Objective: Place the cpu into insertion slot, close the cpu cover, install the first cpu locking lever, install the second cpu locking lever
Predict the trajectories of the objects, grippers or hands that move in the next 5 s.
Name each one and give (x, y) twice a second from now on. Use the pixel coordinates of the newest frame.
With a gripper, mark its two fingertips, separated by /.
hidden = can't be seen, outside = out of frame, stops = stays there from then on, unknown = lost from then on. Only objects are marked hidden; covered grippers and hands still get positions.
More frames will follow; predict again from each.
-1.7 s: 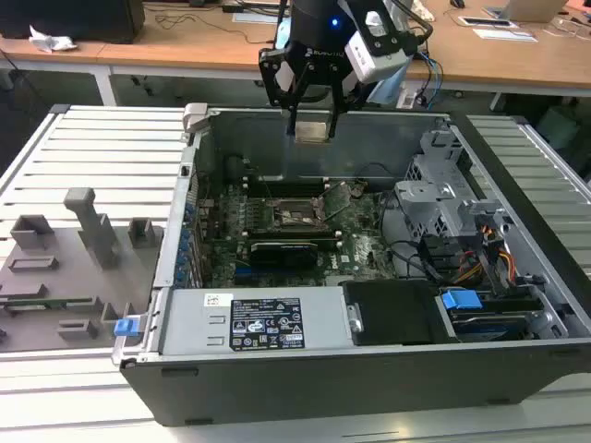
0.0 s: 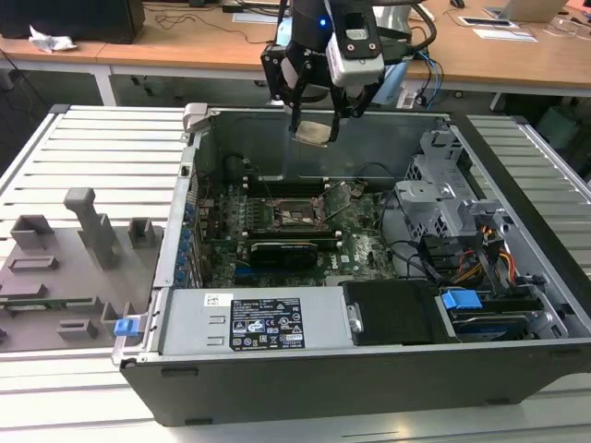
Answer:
silver CPU chip: (312, 134) (312, 135) (313, 136) (313, 136) (313, 139) (313, 142) (313, 145) (313, 149) (313, 153) (313, 157) (313, 160)
gripper: (330, 139)/(298, 132) (331, 141)/(300, 131) (331, 143)/(301, 131) (332, 144)/(303, 132) (331, 147)/(303, 134) (331, 152)/(305, 138) (331, 156)/(307, 140) (330, 160)/(309, 143) (328, 163)/(310, 145) (327, 168)/(309, 150) (326, 172)/(310, 153)

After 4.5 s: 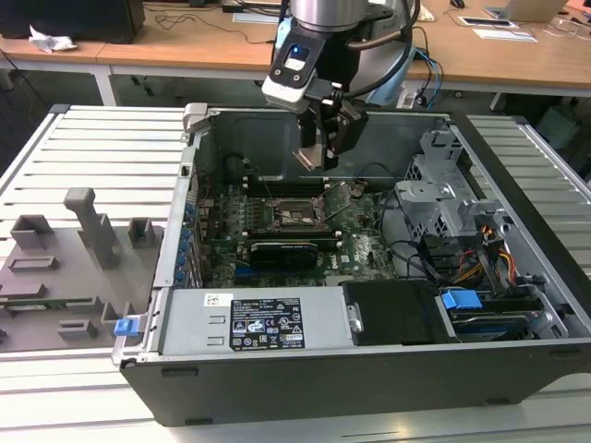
silver CPU chip: (313, 157) (313, 160) (312, 163) (312, 166) (312, 169) (312, 173) (312, 177) (311, 180) (311, 183) stops
gripper: (327, 168)/(309, 150) (326, 172)/(310, 153) (324, 175)/(311, 156) (323, 178)/(312, 158) (322, 182)/(312, 162) (320, 187)/(313, 167) (319, 192)/(313, 171) (318, 194)/(312, 174) (318, 196)/(312, 175) stops

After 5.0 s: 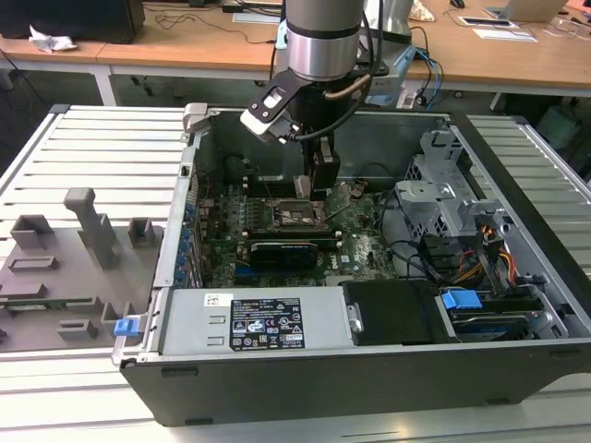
silver CPU chip: (310, 186) (310, 190) (310, 193) (309, 196) (306, 198) (304, 200) (303, 202) (302, 203) (300, 204) stops
gripper: (317, 199)/(311, 179) (316, 204)/(311, 183) (316, 208)/(310, 187) (314, 210)/(311, 190) (310, 212)/(308, 191) (307, 213)/(305, 193) (306, 215)/(303, 195) (306, 216)/(303, 196) (304, 216)/(300, 197) stops

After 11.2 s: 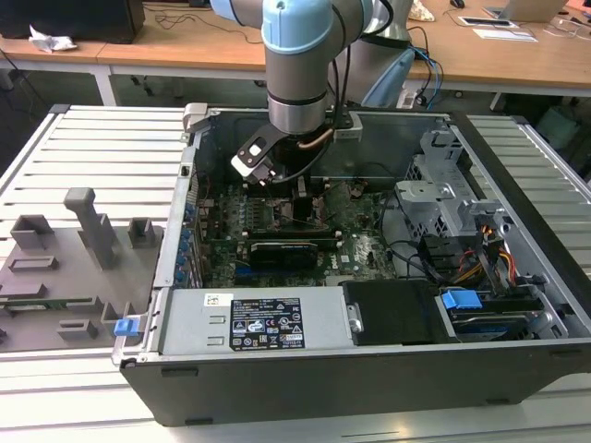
gripper: (299, 224)/(296, 202) (300, 221)/(296, 199) (299, 216)/(297, 203) (298, 211)/(298, 208) (298, 209)/(298, 208) (298, 207)/(298, 207) (299, 206)/(299, 206) (299, 206)/(299, 205) (299, 200)/(299, 200) (302, 200)/(302, 200) (303, 196)/(303, 195)

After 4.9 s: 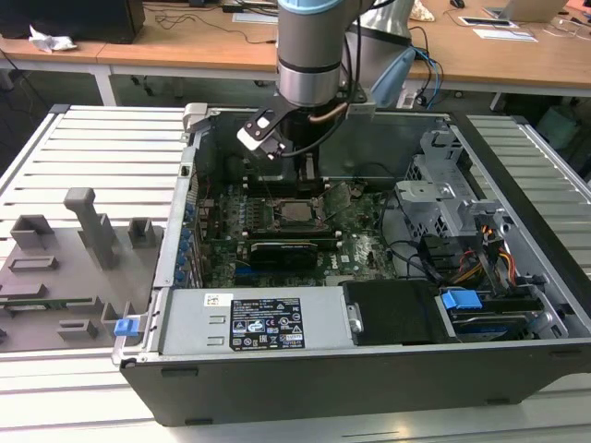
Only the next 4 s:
gripper: (303, 197)/(303, 197) (304, 189)/(304, 189) (313, 189)/(313, 189) (316, 188)/(316, 187) (325, 186)/(325, 186) (342, 186)/(342, 185) (353, 186)/(353, 186) (358, 188)/(358, 188) (360, 190)/(360, 190)

